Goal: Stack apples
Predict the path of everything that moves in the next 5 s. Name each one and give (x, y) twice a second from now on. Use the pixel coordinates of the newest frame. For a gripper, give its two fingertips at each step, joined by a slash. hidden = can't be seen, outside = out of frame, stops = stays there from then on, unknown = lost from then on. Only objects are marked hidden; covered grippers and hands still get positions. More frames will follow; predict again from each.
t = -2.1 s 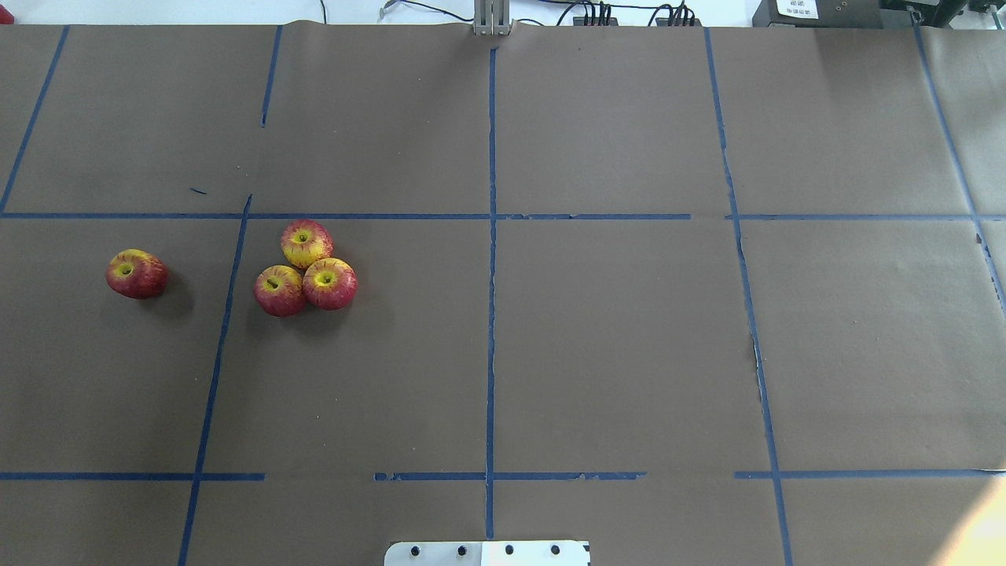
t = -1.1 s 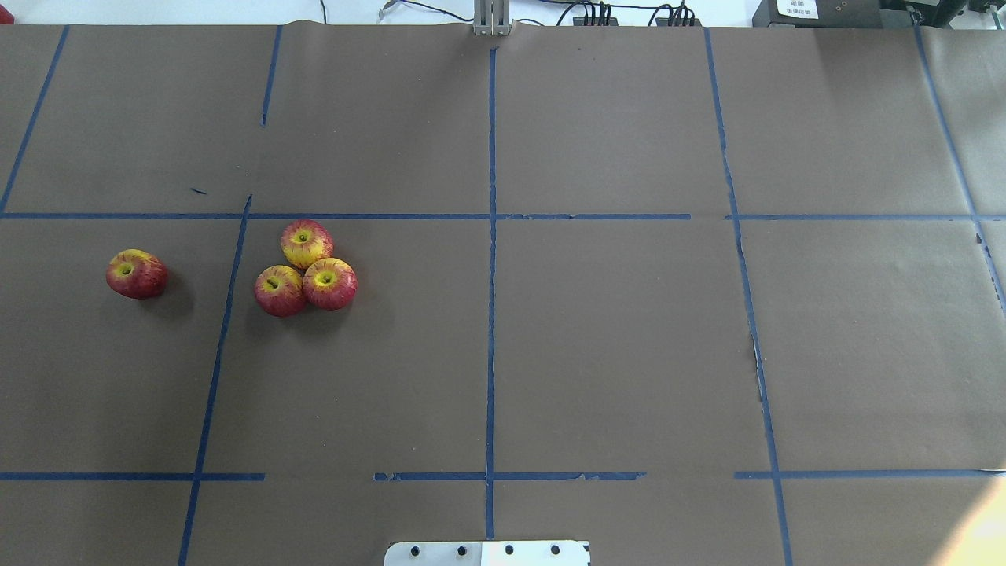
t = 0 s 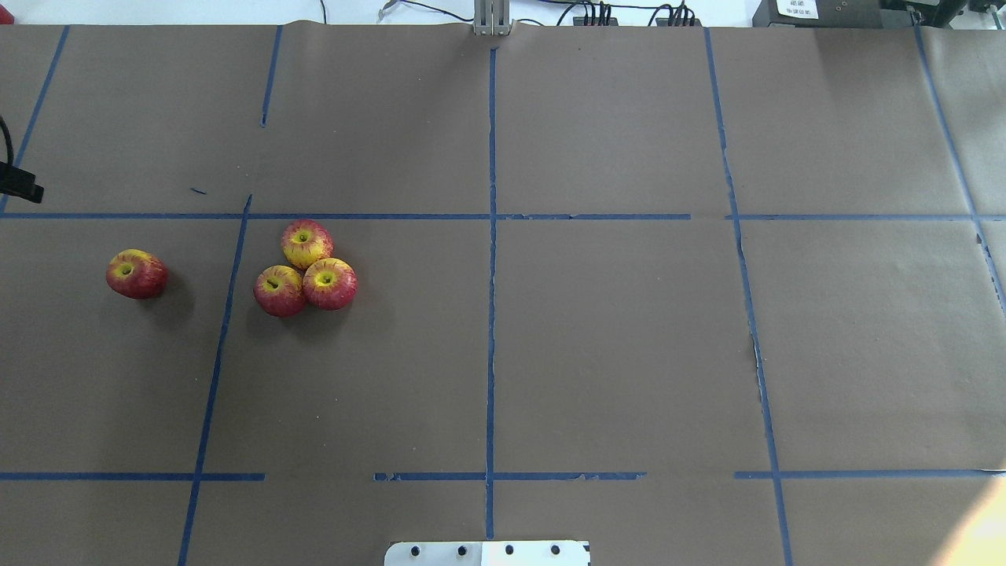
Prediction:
red-yellow apple: (137, 274) (137, 274) (137, 274) (137, 274) (137, 274) (137, 274) (134, 272) (89, 244) (109, 229) (197, 233) (258, 248)
robot's left gripper: outside/(31, 192) (69, 232)/(127, 237) (96, 255)/(151, 258) (104, 265)/(159, 270) (109, 271)/(163, 275) (113, 275)/(164, 279) (121, 276)/(163, 279) (87, 258)/(133, 264) (42, 209)/(95, 215) (166, 224)/(216, 223) (250, 263)/(298, 259)

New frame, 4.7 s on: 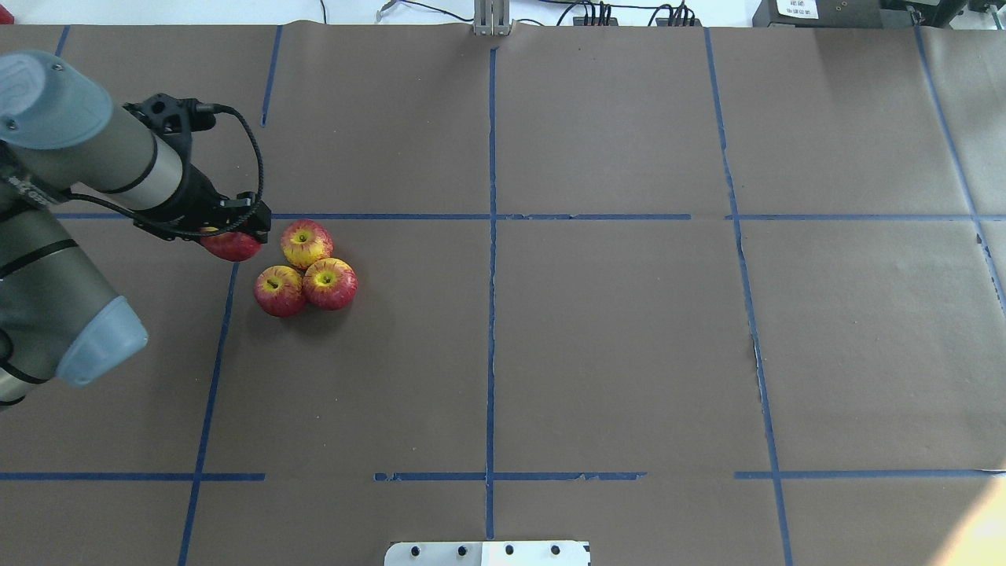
red-yellow apple: (231, 234) (274, 257) (286, 264) stops
robot's left gripper: (212, 241)/(260, 238) (259, 269)/(306, 264) (266, 274)/(313, 269) (266, 275)/(313, 270) (266, 275)/(313, 271) (263, 275)/(315, 270) (253, 268)/(314, 262) (225, 220)/(289, 213) (87, 146)/(156, 156) outside outside

